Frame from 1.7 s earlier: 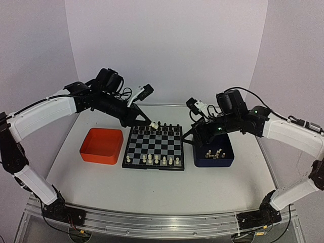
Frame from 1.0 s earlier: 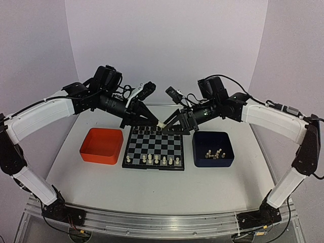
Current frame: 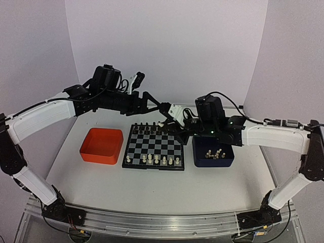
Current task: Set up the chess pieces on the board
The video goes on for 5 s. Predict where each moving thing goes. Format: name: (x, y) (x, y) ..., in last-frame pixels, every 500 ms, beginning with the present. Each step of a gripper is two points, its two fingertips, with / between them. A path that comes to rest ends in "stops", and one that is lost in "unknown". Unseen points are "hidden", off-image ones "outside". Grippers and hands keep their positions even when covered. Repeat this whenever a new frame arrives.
white chess knight: (161, 125) hidden hidden hidden hidden (141, 134) (133, 156) (133, 159) stops
robot's left gripper: (148, 110)/(161, 107) (154, 116)/(160, 112) (156, 116)/(157, 115) (155, 118)/(156, 117) (154, 119)/(154, 118) (138, 132)/(139, 131) (130, 156)/(131, 156) (131, 158)/(132, 158) (133, 158)/(134, 158) (134, 160)/(135, 160) (132, 158)/(139, 159)
robot's right gripper: (161, 128)/(162, 126) (158, 115)/(159, 113) (158, 117)/(159, 116) (157, 119)/(158, 117) (150, 129)/(157, 114) (167, 132)/(181, 116) (198, 119)/(217, 115) (200, 121)/(220, 117) (203, 119)/(223, 116) (206, 118)/(226, 115) (208, 119)/(228, 116)

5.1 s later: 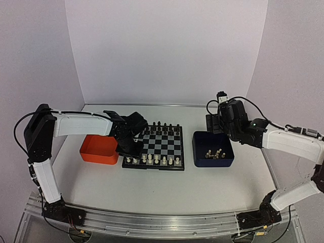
white chess pawn: (210, 152) (210, 152) (210, 152) (210, 152) (210, 152) (206, 142) (181, 143) (179, 153) (178, 156) stops
robot's left gripper: (131, 156)/(140, 158) (122, 113)/(143, 111) (115, 113)/(135, 108) (116, 119)/(136, 114) (115, 120)/(135, 116) (116, 122)/(136, 118) (116, 123)/(136, 119) stops
robot's right gripper: (208, 118)/(228, 116) (212, 123)/(231, 121) (209, 141)/(220, 140) (208, 149)/(214, 148) (209, 152)/(210, 152) (209, 138)/(209, 138) (180, 144)/(180, 144) (179, 152)/(180, 152) (178, 156)/(179, 156) (174, 156)/(181, 154) (191, 132)/(207, 130)

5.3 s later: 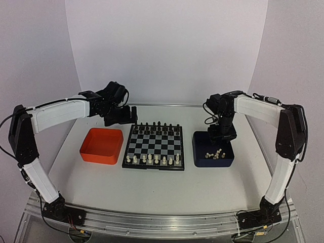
white chess pawn: (220, 151) (220, 151) hidden (215, 145) (208, 137) (179, 143) (169, 149) (171, 155) stops
white chess pawn: (217, 153) (217, 153) hidden (213, 149) (211, 148) (206, 150) stops
robot's right gripper: (212, 143)/(226, 141) (213, 148)/(222, 147) (215, 153)/(219, 153) (216, 149)/(217, 149) (211, 136)/(212, 137) (177, 138)/(177, 138) (170, 148)/(170, 148) (171, 154)/(172, 154) (171, 156)/(172, 156) (170, 156)/(173, 155) (168, 141)/(178, 139)

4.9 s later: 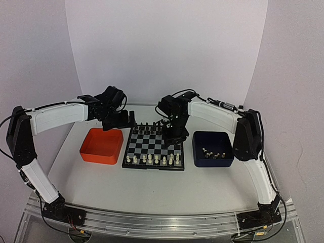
white chess pawn: (207, 155) (207, 155) (207, 155) (207, 155) (207, 155) (207, 156) (207, 157) (197, 149) (183, 137) (173, 140) (167, 151)
robot's left gripper: (115, 126)/(134, 123) (116, 117)/(135, 113) (120, 102)/(138, 97) (124, 96)/(141, 91) (123, 96)/(139, 91) (124, 101)/(140, 96) (123, 104)/(140, 100) (123, 102)/(140, 97) (124, 103)/(140, 98) (124, 105)/(140, 100) (121, 112)/(137, 107)
robot's right gripper: (166, 146)/(174, 145) (202, 131)/(218, 129) (212, 141)/(226, 138) (208, 146)/(217, 146) (203, 152)/(208, 151) (205, 153)/(208, 153) (207, 157)/(207, 156) (207, 148)/(207, 148) (194, 129)/(195, 129) (168, 144)/(168, 143) (168, 150)/(168, 150)

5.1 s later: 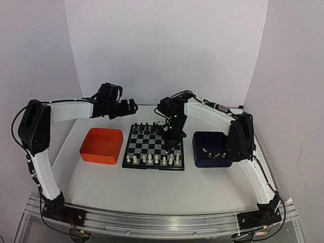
robot's left gripper: (121, 113)/(137, 108) (117, 109)/(133, 105) (113, 108)/(130, 103) (112, 109)/(129, 105) (111, 110)/(128, 105) (112, 111)/(128, 106) (112, 106)/(129, 101) (120, 97)/(136, 91) (124, 95)/(140, 91) stops
robot's right gripper: (167, 150)/(168, 150) (167, 152)/(167, 152) (165, 153)/(166, 153) (164, 155)/(165, 155) (162, 156)/(166, 155) (160, 148)/(167, 145) (185, 127)/(201, 125) (202, 143)/(214, 141) (206, 152)/(214, 150) (207, 154)/(212, 153) (208, 155)/(209, 155)

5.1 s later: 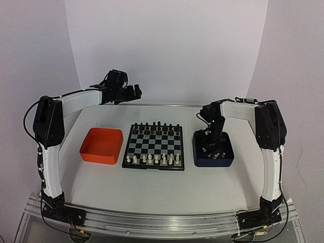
white chess pawn: (210, 154) (199, 133) (176, 134) (164, 146) (159, 149) (158, 153) stops
robot's left gripper: (124, 98)/(140, 93) (122, 102)/(138, 98) (113, 108)/(129, 103) (109, 111)/(125, 105) (104, 114)/(120, 109) (102, 115)/(119, 109) (102, 116)/(118, 111) (100, 116)/(117, 111) (100, 116)/(117, 111) (101, 115)/(118, 110) (110, 107)/(126, 101)
robot's right gripper: (209, 153)/(210, 153) (205, 130)/(205, 130) (172, 140)/(172, 140) (164, 146)/(164, 146) (160, 148)/(160, 148) (159, 153)/(159, 153) (158, 154)/(159, 154) (157, 154)/(159, 153) (156, 154)/(160, 153) (151, 130)/(166, 127) (196, 128)/(214, 126)

